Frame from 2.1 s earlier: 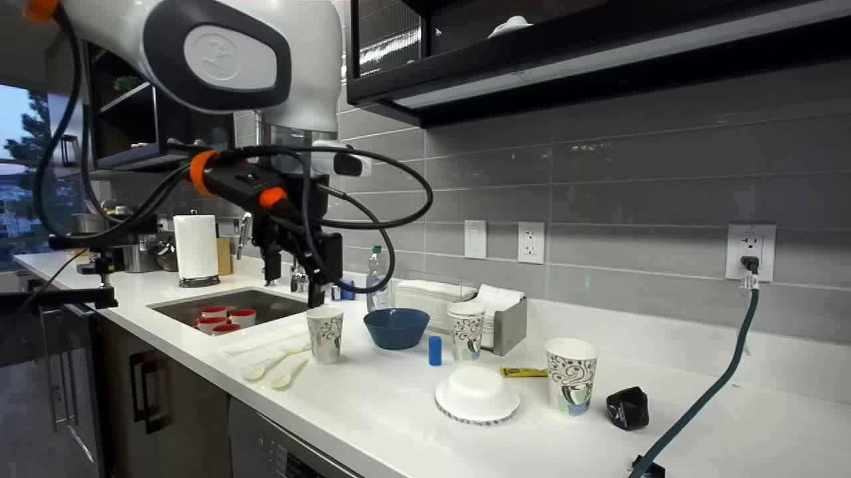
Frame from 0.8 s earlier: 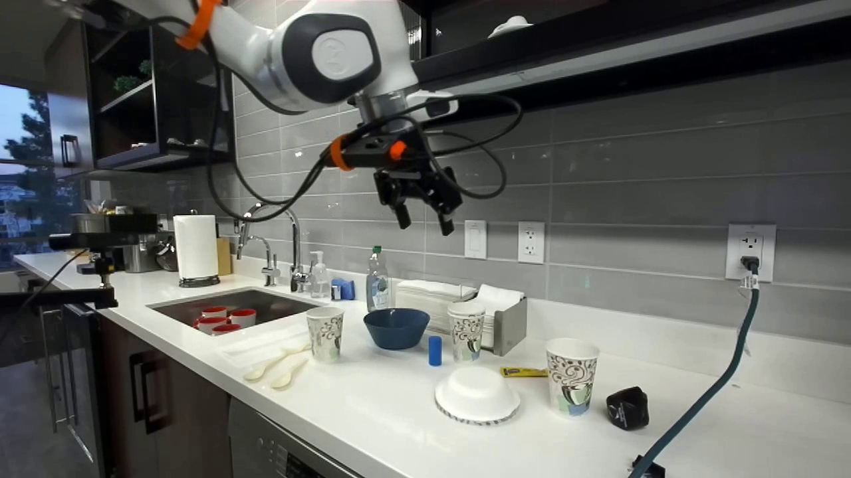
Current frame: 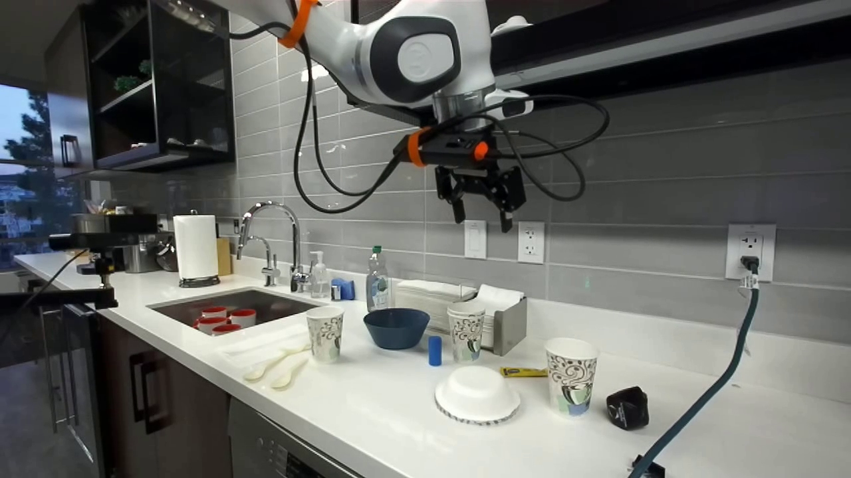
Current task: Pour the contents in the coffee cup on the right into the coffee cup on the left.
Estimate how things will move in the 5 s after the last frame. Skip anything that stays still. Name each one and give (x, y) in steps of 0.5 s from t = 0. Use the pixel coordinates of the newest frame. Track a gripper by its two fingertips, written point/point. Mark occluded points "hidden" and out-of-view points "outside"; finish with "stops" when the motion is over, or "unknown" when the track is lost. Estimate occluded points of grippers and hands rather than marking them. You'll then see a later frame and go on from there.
patterned paper coffee cup: (570, 376) (570, 376) (570, 376) (570, 376) (570, 376) (569, 376) (573, 375) (569, 344) (529, 310) (461, 332) (409, 356)
gripper: (507, 231)/(464, 223) (570, 261)/(521, 247) (616, 333)/(567, 309) (630, 359)/(585, 332) (620, 376)/(578, 351) (600, 377)/(576, 362) (587, 363)/(578, 357) (607, 321)/(605, 320) (541, 278)/(540, 278) (487, 298)/(485, 298) (417, 325)/(415, 325)

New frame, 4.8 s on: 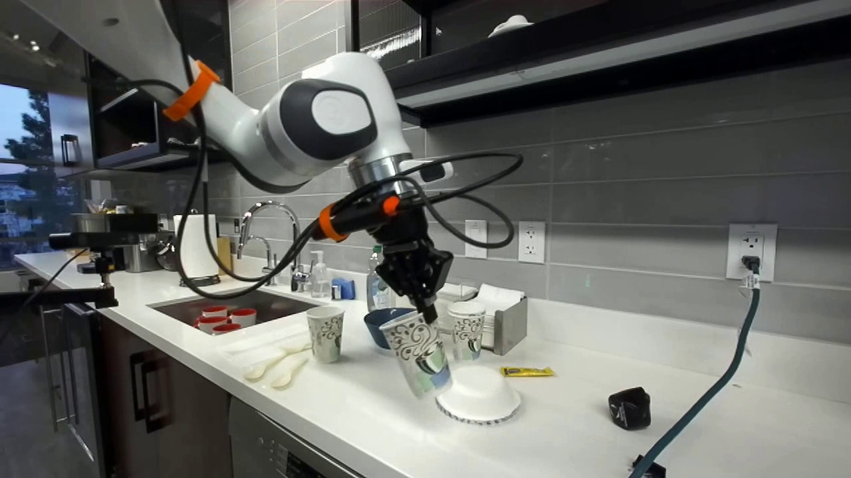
patterned paper coffee cup: (418, 353) (395, 358) (362, 332) (374, 292) (371, 293) (362, 285) (353, 277) (344, 271) (334, 274) (350, 271) (348, 273)
gripper: (434, 320)/(432, 320) (412, 325)/(410, 326) (370, 302)/(368, 303) (373, 263)/(372, 264) (368, 264)/(367, 266) (337, 266)/(336, 268) (349, 247)/(348, 248) (337, 245)/(337, 246) (332, 251)/(331, 252) (353, 247)/(352, 248) (343, 254)/(343, 255)

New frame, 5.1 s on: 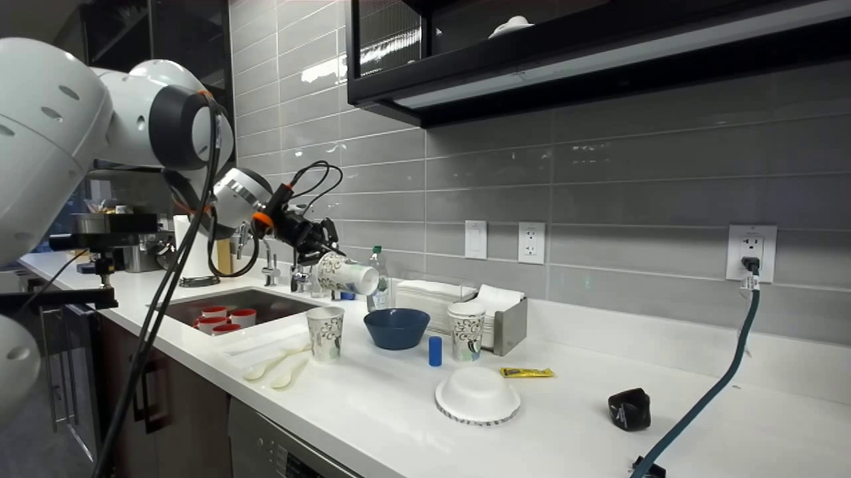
patterned paper coffee cup: (347, 274) (347, 270) (347, 271) (347, 269) (347, 268) (349, 270) (358, 278) (366, 287) (364, 302) (380, 318) (386, 342)
gripper: (343, 254)/(342, 255) (342, 252)/(341, 253) (340, 255)/(339, 256) (341, 253)/(340, 254) (338, 257)/(338, 258) (340, 256)/(339, 257) (351, 263)/(350, 264) (362, 264)/(361, 265) (367, 276)/(366, 277) (389, 295)/(388, 295) (393, 315)/(392, 315)

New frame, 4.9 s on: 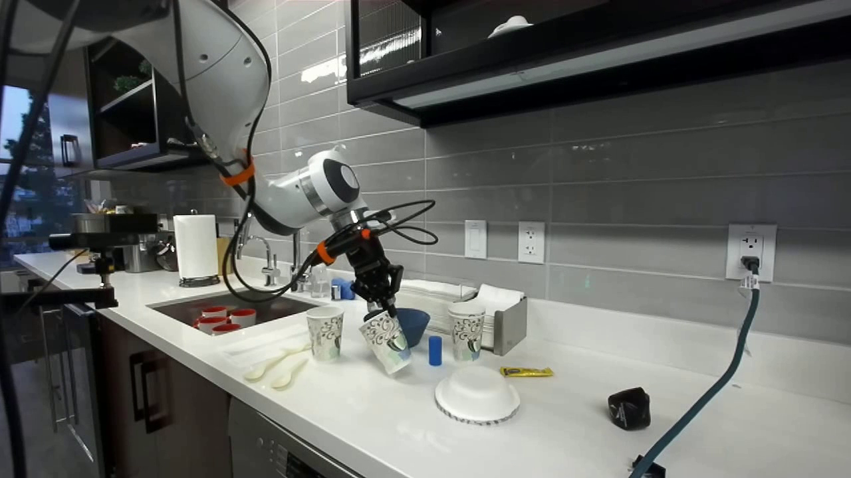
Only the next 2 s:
patterned paper coffee cup: (386, 341) (390, 345) (403, 339) (397, 348) (400, 348)
gripper: (394, 315)/(393, 315) (401, 319)/(399, 319) (418, 319)/(416, 319) (415, 334)/(408, 331) (435, 297)/(410, 293)

